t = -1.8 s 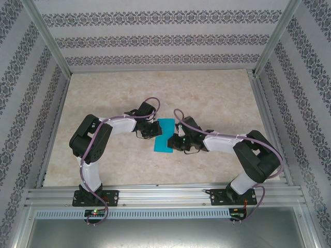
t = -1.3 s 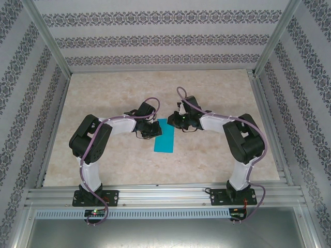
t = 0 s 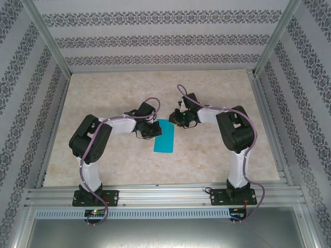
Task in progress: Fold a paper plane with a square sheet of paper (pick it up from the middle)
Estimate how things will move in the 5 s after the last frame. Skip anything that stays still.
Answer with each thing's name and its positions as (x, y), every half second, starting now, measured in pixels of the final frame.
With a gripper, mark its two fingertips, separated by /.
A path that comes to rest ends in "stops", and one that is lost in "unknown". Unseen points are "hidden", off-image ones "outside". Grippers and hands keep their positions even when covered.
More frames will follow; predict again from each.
robot's left gripper: (159, 135)/(161, 135) (159, 135)/(160, 135) (159, 136)/(161, 135) (153, 129)/(159, 127) (151, 132)/(157, 129) (153, 131)/(159, 127) (153, 132)/(159, 128) (154, 135)/(160, 131) (155, 135)/(161, 132) (157, 134)/(162, 131) (159, 132)/(161, 131)
robot's right gripper: (169, 121)/(171, 122) (170, 116)/(171, 117) (171, 118)/(173, 119) (178, 124)/(183, 126) (172, 136)/(178, 139) (168, 134)/(173, 138) (167, 137)/(173, 140) (167, 137)/(173, 140) (167, 137)/(173, 140) (167, 137)/(173, 140) (170, 131)/(176, 134)

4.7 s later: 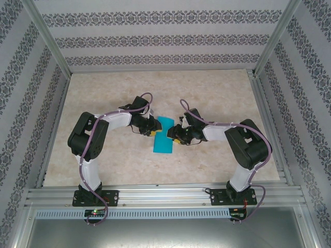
robot's left gripper: (158, 133)/(162, 131) (160, 130)/(161, 130) (162, 127)/(163, 127) (165, 127)/(165, 126) (164, 128)/(165, 128) (164, 128)/(164, 128) (164, 129)/(164, 129) (161, 130)/(165, 128) (148, 136)/(154, 134) (158, 145)/(160, 144) (157, 147)/(159, 147)
robot's right gripper: (167, 136)/(173, 140) (168, 131)/(175, 132) (162, 143)/(171, 139) (180, 131)/(190, 131) (153, 150)/(164, 144) (154, 147)/(163, 142) (158, 144)/(162, 142) (163, 144)/(163, 144) (167, 144)/(167, 144) (169, 143)/(169, 143) (171, 143)/(171, 143)

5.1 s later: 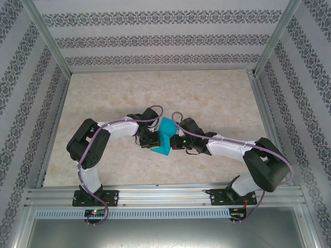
robot's left gripper: (157, 147)/(159, 147) (157, 147)/(158, 147) (157, 147)/(158, 147) (157, 147)/(158, 147) (157, 147)/(158, 147) (157, 147)/(158, 147) (157, 147)/(158, 147) (156, 139)/(156, 139) (164, 134)/(165, 133) (164, 138)/(164, 137) (163, 138)/(164, 138)
robot's right gripper: (171, 143)/(171, 143) (171, 143)/(171, 143) (171, 142)/(171, 142) (171, 141)/(171, 141) (172, 142)/(172, 142) (171, 142)/(171, 142) (171, 142)/(171, 142) (171, 142)/(171, 142) (171, 142)/(171, 142) (171, 142)/(171, 141) (170, 138)/(176, 137)

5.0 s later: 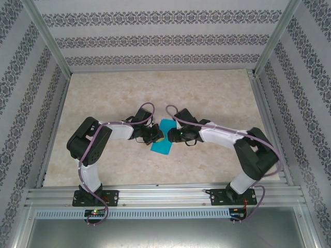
robot's left gripper: (163, 139)/(164, 138) (163, 139)/(163, 138) (163, 139)/(163, 138) (163, 139)/(164, 139) (164, 139)/(164, 138) (164, 139)/(164, 139) (164, 139)/(164, 139) (164, 139)/(164, 139) (164, 139)/(165, 139) (162, 137)/(162, 137) (157, 132)/(157, 132)
robot's right gripper: (170, 137)/(176, 137) (165, 144)/(165, 144) (162, 148)/(162, 148) (162, 149)/(162, 149) (165, 153)/(165, 153) (168, 155)/(168, 155) (167, 146)/(168, 146) (166, 151)/(166, 151) stops

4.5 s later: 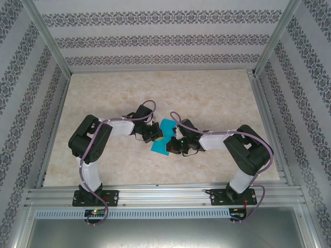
robot's left gripper: (162, 137)/(162, 137) (157, 132)/(157, 132) (160, 128)/(160, 128) (164, 140)/(164, 140) (162, 139)/(163, 139) (156, 133)/(157, 132) (155, 126)/(157, 126) (159, 135)/(160, 135) stops
robot's right gripper: (167, 151)/(167, 151) (167, 151)/(167, 151) (167, 151)/(167, 151) (167, 151)/(167, 151) (166, 151)/(166, 151) (166, 150)/(166, 150) (166, 150)/(166, 150) (167, 150)/(167, 150) (160, 143)/(160, 143) (161, 148)/(162, 149) (168, 155)/(169, 156)

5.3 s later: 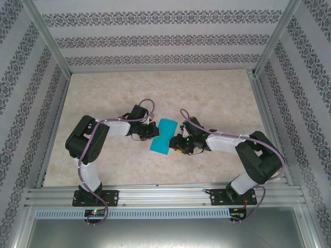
folded turquoise paper: (164, 136) (164, 136) (164, 135) (169, 128) (191, 117) (196, 125) (183, 135) (178, 137) (174, 137) stops
robot's left gripper: (159, 135)/(159, 135) (158, 135)/(158, 135) (158, 135)/(158, 135) (148, 120)/(152, 118) (127, 124)/(134, 120) (126, 126)/(132, 123) (121, 126)/(127, 123) (122, 128)/(129, 124) (145, 128)/(151, 124) (162, 122)/(166, 120) (165, 126)/(169, 125)
robot's right gripper: (170, 147)/(175, 149) (168, 140)/(172, 144) (165, 139)/(167, 140) (169, 132)/(169, 132) (198, 119)/(199, 119) (201, 128)/(202, 128) (182, 137)/(183, 136) (162, 135)/(168, 136) (166, 142)/(168, 143) (163, 137)/(167, 139) (183, 141)/(189, 145)

